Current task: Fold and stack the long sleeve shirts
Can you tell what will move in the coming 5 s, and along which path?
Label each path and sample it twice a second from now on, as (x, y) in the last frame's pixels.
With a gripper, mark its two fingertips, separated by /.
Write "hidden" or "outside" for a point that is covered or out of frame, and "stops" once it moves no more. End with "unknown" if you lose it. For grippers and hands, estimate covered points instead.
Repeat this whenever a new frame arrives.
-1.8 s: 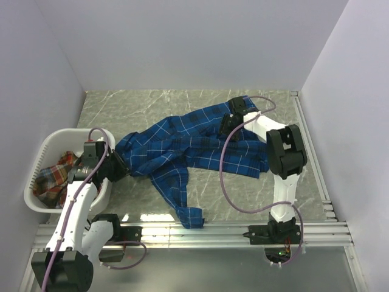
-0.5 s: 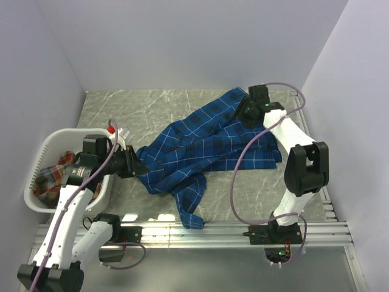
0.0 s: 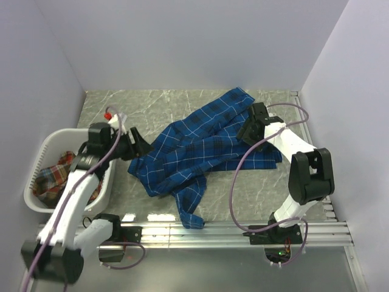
blue plaid long sleeve shirt: (205, 148) (202, 150) (202, 151) (202, 151) (200, 151) (197, 151) (197, 152) (197, 154) stops
robot's left gripper: (142, 151)/(154, 148) (154, 144)/(165, 139) (156, 147)/(166, 141) (160, 139)/(163, 137) (154, 134)/(156, 132) (151, 130)/(152, 128) (150, 130)/(152, 128) (150, 130)/(152, 128) (150, 130)/(152, 128) (142, 126)/(151, 118) (142, 128)/(157, 121)
robot's right gripper: (240, 141)/(252, 149) (242, 164)/(254, 171) (245, 170)/(255, 177) (245, 149)/(256, 157) (234, 158)/(245, 164) (231, 175)/(243, 179) (213, 169)/(226, 167) (209, 182)/(220, 179) (212, 200)/(224, 195) (214, 162)/(227, 161) (233, 178)/(245, 182)

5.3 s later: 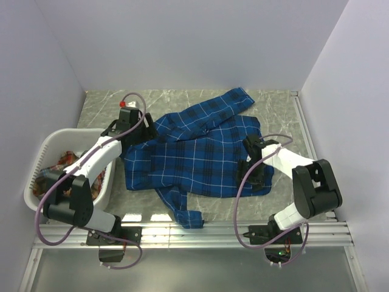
blue plaid long sleeve shirt: (199, 157) (199, 157) (201, 160) (204, 167) (204, 167) (203, 167) (202, 165) (197, 160) stops
robot's left gripper: (143, 140)/(158, 134) (164, 141)/(180, 140) (158, 177)/(174, 177) (154, 196)/(170, 195) (162, 129)/(177, 126) (174, 126)/(180, 125) (176, 121)/(181, 119) (152, 111)/(157, 106) (157, 116)/(169, 108) (150, 159)/(165, 153) (144, 164)/(159, 158)
robot's right gripper: (238, 188)/(251, 192) (224, 130)/(235, 133) (224, 155)/(235, 158) (234, 169)/(247, 173) (226, 143)/(238, 147) (224, 157)/(236, 161) (223, 165)/(235, 169) (225, 166)/(237, 170) (235, 127)/(246, 132) (244, 130)/(252, 137) (248, 120)/(254, 127)

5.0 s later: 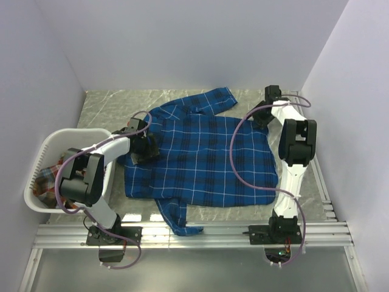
blue plaid long sleeve shirt: (197, 158) (197, 158) (197, 158) (198, 158) (198, 158) (198, 158) (200, 152) (202, 146) stops
robot's left gripper: (145, 164)/(159, 158) (145, 157)/(161, 151) (148, 146)/(162, 139) (146, 149)/(160, 142) (143, 145)/(158, 138) (142, 153)/(158, 148) (141, 156)/(156, 150) (146, 141)/(160, 134) (137, 139)/(154, 130) (132, 170)/(147, 160) (134, 172)/(147, 164)
robot's right gripper: (247, 121)/(253, 128) (255, 111)/(262, 119) (232, 131)/(240, 139) (248, 140)/(255, 149) (264, 133)/(274, 142) (261, 142)/(273, 151) (250, 159)/(262, 167) (254, 142)/(264, 150) (260, 133)/(275, 145) (265, 168)/(277, 182) (264, 175)/(275, 190)

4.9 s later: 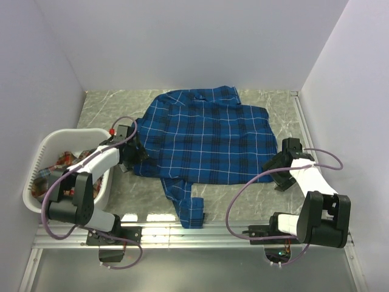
blue plaid long sleeve shirt: (202, 144) (202, 144) (205, 144) (204, 141) (203, 137) (202, 136) (202, 136) (202, 136) (202, 136) (204, 132) (205, 128)
robot's left gripper: (132, 169)/(146, 160) (136, 171)/(147, 165) (142, 169)/(142, 169) (140, 161)/(140, 161) (142, 147)/(142, 147) (145, 139)/(146, 139) (138, 133)/(152, 124) (127, 130)/(144, 121) (123, 149)/(141, 141) (121, 145)/(139, 138) (121, 145)/(139, 138)
robot's right gripper: (264, 173)/(275, 188) (264, 173)/(273, 186) (272, 176)/(272, 176) (277, 169)/(277, 169) (278, 155)/(278, 155) (275, 148)/(275, 149) (273, 129)/(281, 138) (205, 151)/(218, 147) (194, 196)/(202, 184) (191, 195)/(191, 195) (213, 96)/(213, 96)

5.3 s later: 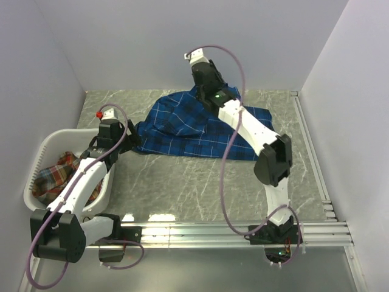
robot's left gripper: (123, 145)/(140, 138) (131, 148)/(148, 141) (138, 139)/(153, 132) (140, 143)/(154, 136) (145, 128)/(162, 126) (148, 129)/(161, 129) (148, 125)/(158, 123) (150, 129)/(157, 128) (154, 129)/(154, 129) (152, 127)/(152, 127) (150, 129)/(150, 129)
robot's right gripper: (213, 77)/(218, 74) (223, 81)/(241, 78) (268, 142)/(279, 152) (262, 141)/(270, 151) (250, 125)/(263, 131) (250, 126)/(263, 131) (250, 128)/(262, 134) (249, 131)/(262, 136) (250, 134)/(261, 140) (255, 127)/(268, 128) (257, 137)/(266, 135)

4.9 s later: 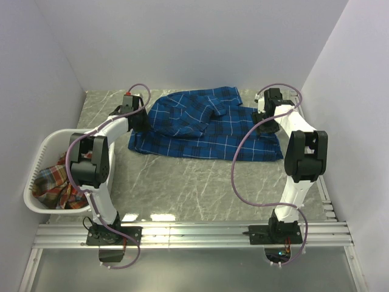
robot's left gripper: (150, 129)/(150, 129) (149, 127)/(149, 127) (147, 127)/(147, 127) (141, 130)/(141, 130) (138, 144)/(138, 144) (137, 148)/(137, 148) (137, 154)/(137, 154) (130, 153)/(139, 149) (133, 148)/(146, 142) (143, 154)/(154, 149) (137, 161)/(145, 155)
robot's right gripper: (257, 137)/(267, 134) (253, 141)/(260, 139) (256, 137)/(256, 137) (260, 139)/(260, 139) (259, 138)/(259, 138) (257, 144)/(257, 144) (259, 150)/(259, 150) (258, 144)/(263, 144) (241, 137)/(248, 140) (239, 153)/(243, 157) (254, 156)/(257, 162)

